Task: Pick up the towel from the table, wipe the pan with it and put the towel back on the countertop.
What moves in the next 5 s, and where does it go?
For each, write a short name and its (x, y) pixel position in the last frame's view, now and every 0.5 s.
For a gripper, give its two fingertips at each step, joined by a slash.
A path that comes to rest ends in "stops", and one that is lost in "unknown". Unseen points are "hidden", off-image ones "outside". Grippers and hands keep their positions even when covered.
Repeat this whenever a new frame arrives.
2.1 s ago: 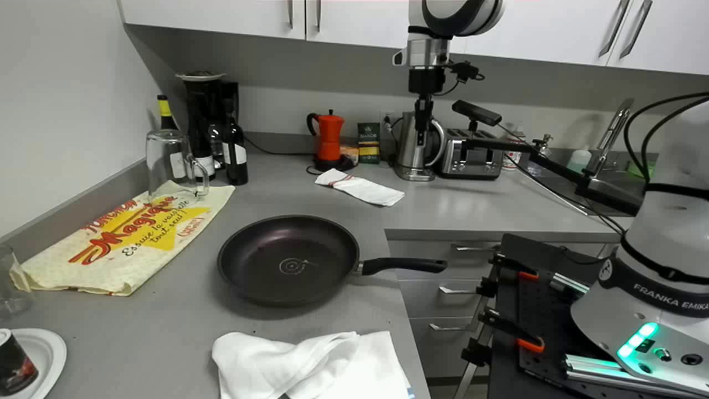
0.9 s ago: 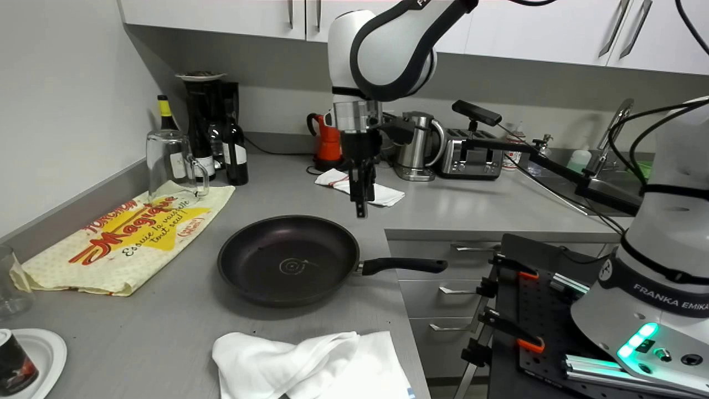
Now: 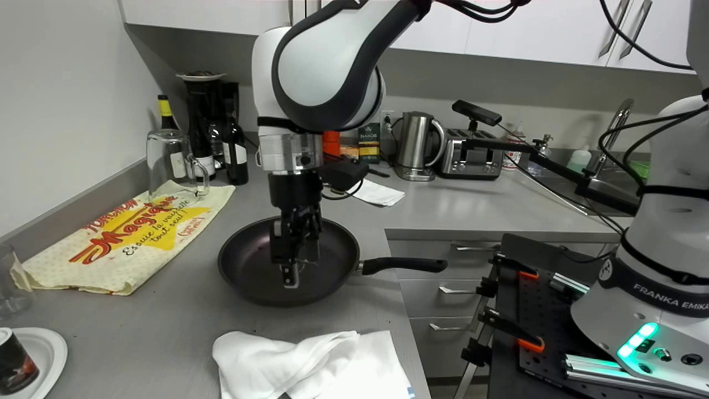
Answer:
white towel with blue stripes: (281, 367) (281, 367) (281, 367) (281, 367) (281, 367) (280, 363) (275, 336) (278, 250) (298, 236) (316, 233) (313, 252)
gripper: (314, 262)/(293, 286) (291, 280)/(265, 303) (297, 308)/(271, 337) (299, 332)/(274, 365) (304, 345)/(284, 376) (294, 356)/(287, 367) (280, 333)/(275, 340) (282, 247)/(277, 252) (308, 214)/(304, 217) (321, 232)/(317, 233) (318, 251)/(314, 253)

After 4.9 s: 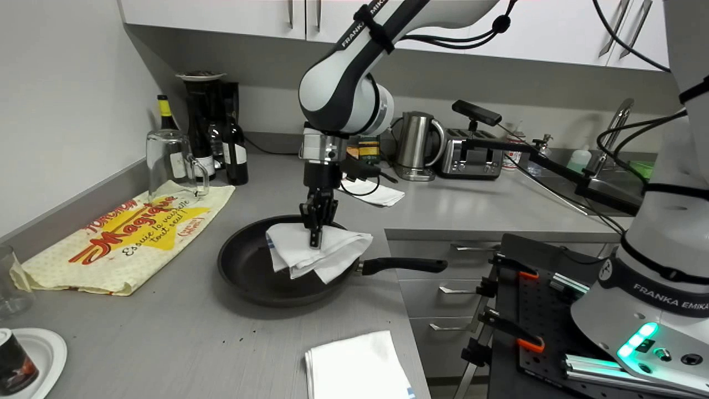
white towel with blue stripes: (316, 248) (304, 263) (304, 270) (305, 276) (308, 277) (308, 276) (304, 269) (304, 250) (302, 235) (296, 228) (287, 228)
gripper: (320, 246)/(316, 248) (308, 260)/(304, 262) (304, 268)/(299, 271) (311, 281)/(307, 283) (316, 283)/(311, 285) (320, 281)/(317, 284) (317, 273)/(314, 276) (314, 248)/(312, 252) (310, 233)/(308, 238) (307, 227)/(305, 231) (296, 214)/(294, 220)

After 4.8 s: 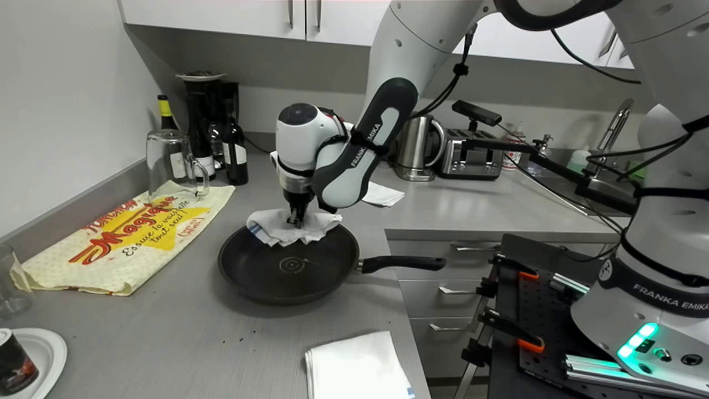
white towel with blue stripes: (292, 225) (278, 231) (264, 238) (251, 248) (260, 304) (271, 352) (261, 377) (263, 383) stops
gripper: (301, 221)/(299, 226) (288, 206)/(286, 212) (271, 215)/(268, 221) (265, 241)/(262, 247) (276, 293)/(272, 300) (287, 342)/(283, 351) (275, 373)/(269, 387) (284, 337)/(267, 373) (341, 258)/(340, 288) (369, 188)/(373, 214) (391, 141)/(382, 158)

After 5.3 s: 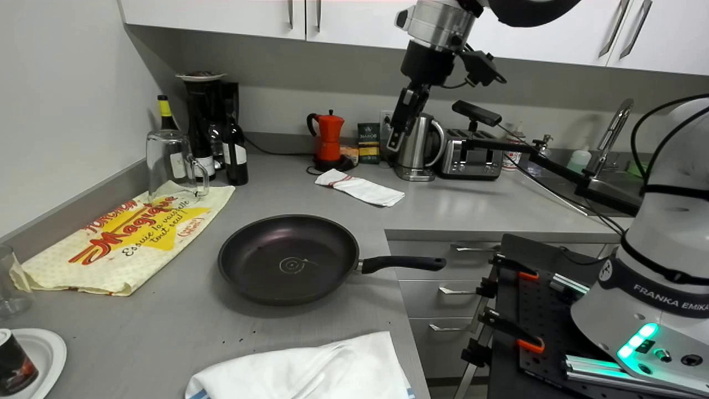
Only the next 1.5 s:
gripper: (404, 135)/(391, 149) (439, 165)/(438, 181) (444, 169)/(446, 185) (444, 169)/(446, 185)

